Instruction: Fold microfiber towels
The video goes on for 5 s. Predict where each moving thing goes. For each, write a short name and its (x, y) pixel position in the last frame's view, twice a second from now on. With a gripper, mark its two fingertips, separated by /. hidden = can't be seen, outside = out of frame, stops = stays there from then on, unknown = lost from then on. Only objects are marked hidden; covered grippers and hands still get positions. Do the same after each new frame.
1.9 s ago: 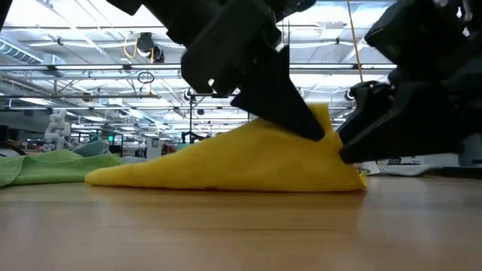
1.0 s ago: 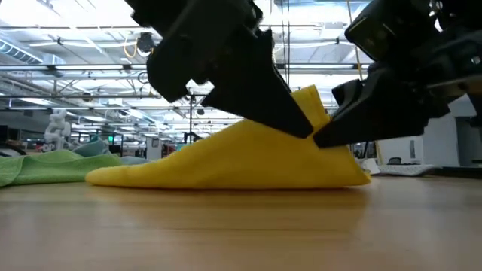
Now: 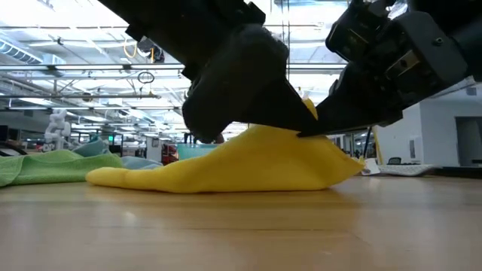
robot's left gripper: (302, 106)/(314, 125) (284, 104)/(305, 131) (300, 97)/(301, 99) (279, 97)/(308, 121) (282, 112)/(299, 128) (286, 112)/(288, 114) (287, 108)/(288, 109) (289, 117)/(289, 118) (280, 137)/(280, 138) (278, 138)/(278, 140) (274, 144)/(274, 145)
robot's right gripper: (290, 130)/(290, 130) (290, 130)/(290, 130) (290, 131)/(290, 131) (290, 131)/(290, 131) (288, 131)/(288, 132) (288, 132)/(288, 132) (291, 133)/(290, 134) (351, 154)/(337, 154) (409, 143)/(379, 137) (389, 167)/(358, 153) (379, 192)/(355, 179)

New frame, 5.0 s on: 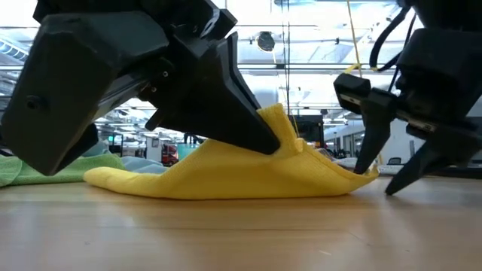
yellow microfiber towel: (242, 166) (272, 145) (303, 125) (294, 96) (269, 86) (254, 94) (237, 130) (239, 166) (238, 179) (226, 184) (224, 187)
robot's left gripper: (274, 144)/(274, 145) (262, 146)/(262, 148) (292, 80)/(292, 81) outside outside outside (175, 18)/(176, 17) (212, 134)/(213, 134) (183, 147)/(184, 147) (169, 164)/(170, 164) (167, 166)/(176, 170)
robot's right gripper: (379, 192)/(355, 179) (383, 185)/(381, 184) (448, 94)/(447, 95) outside outside outside (312, 33)/(312, 33) (310, 115)/(310, 115) (291, 131)/(291, 131) (283, 154)/(283, 155) (282, 151)/(283, 152)

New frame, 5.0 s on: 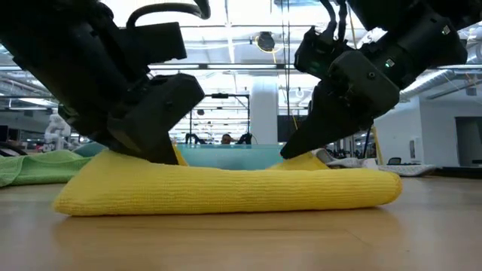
yellow microfiber towel: (224, 187) (223, 187) (223, 187) (223, 187) (224, 185) (223, 186) (223, 186) (214, 185) (214, 185) (215, 186) (224, 187)
robot's left gripper: (167, 166)/(176, 170) (151, 126)/(167, 127) (204, 125)/(224, 124) (191, 132)/(196, 134) (148, 191)/(150, 193) (150, 116)/(152, 117) (138, 180)/(139, 182) (147, 147)/(147, 149) (123, 120)/(89, 121) (103, 168)/outside (115, 190)/(78, 212)
robot's right gripper: (282, 151)/(283, 152) (309, 97)/(303, 104) (305, 110)/(302, 112) (250, 135)/(249, 135) (258, 196)/(258, 196) (255, 189)/(255, 189) (258, 142)/(258, 142) (264, 142)/(264, 142) (279, 134)/(279, 134) (271, 113)/(271, 113) (268, 66)/(268, 67)

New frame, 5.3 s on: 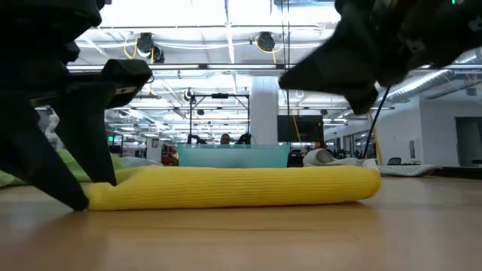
yellow microfiber towel: (233, 187) (253, 185) (251, 177) (248, 169) (247, 167) (245, 168) (241, 167) (236, 168) (233, 167) (232, 156) (231, 144)
robot's left gripper: (115, 199)/(93, 212) (137, 197)/(136, 197) (148, 147)/(147, 147) (165, 135)/(163, 135) (165, 130)/(163, 130) (167, 127)/(165, 127) (163, 128)/(131, 133) (144, 126)/(103, 131) (110, 177)/(48, 204) (132, 164)/(88, 195) (144, 180)/(105, 209)
robot's right gripper: (279, 85)/(279, 86) (224, 95)/(227, 99) (160, 111)/(183, 120) (163, 131)/(184, 127) (158, 128)/(175, 125) (163, 134)/(164, 134) (164, 132)/(165, 132) (162, 145)/(163, 145) (171, 142)/(172, 142) (171, 142)/(172, 142) (177, 121)/(178, 121)

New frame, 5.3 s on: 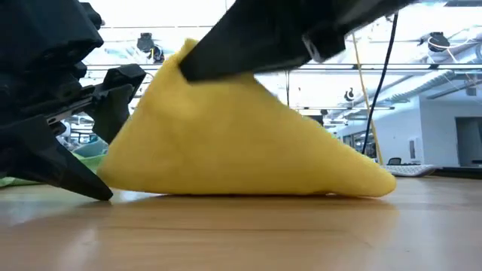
yellow microfiber towel: (230, 137) (231, 140) (226, 141) (208, 135) (185, 127) (173, 128) (168, 138) (181, 170) (188, 167) (196, 161) (201, 160)
robot's left gripper: (147, 176)/(109, 208) (137, 169)/(135, 171) (133, 133)/(133, 133) (158, 72)/(158, 72) (102, 90)/(102, 89) (80, 134)/(79, 133) (60, 128)/(58, 127) (107, 164)/(107, 164) (121, 159)/(120, 159) (150, 147)/(146, 149) (152, 119)/(147, 119)
robot's right gripper: (185, 71)/(186, 71) (193, 78)/(194, 78) (199, 107)/(199, 107) (187, 56)/(188, 56) (193, 69)/(193, 70) (210, 110)/(210, 111) (219, 93)/(219, 95) (225, 142)/(225, 143) (224, 138)/(229, 144) (239, 126)/(254, 139) (264, 128)/(276, 136)

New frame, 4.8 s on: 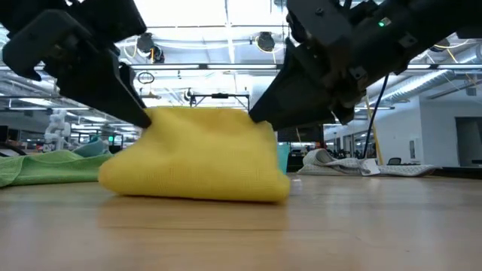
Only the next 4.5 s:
yellow microfiber towel: (201, 157) (202, 165) (204, 174) (203, 177) (203, 177) (205, 178) (206, 179) (211, 163) (217, 137) (224, 110)
robot's left gripper: (154, 126)/(148, 126) (156, 110)/(150, 107) (199, 157)/(195, 161) (209, 112)/(204, 113) (180, 133)/(153, 143) (209, 167)/(183, 204) (204, 185)/(185, 213) (190, 184)/(188, 187) (209, 105)/(208, 106) (225, 96)/(225, 96)
robot's right gripper: (251, 116)/(264, 126) (249, 105)/(261, 117) (216, 102)/(226, 110) (237, 191)/(238, 191) (231, 154)/(232, 155) (236, 149)/(237, 150) (244, 188)/(245, 188) (248, 146)/(254, 148) (298, 57)/(305, 65) (306, 64)/(311, 72)

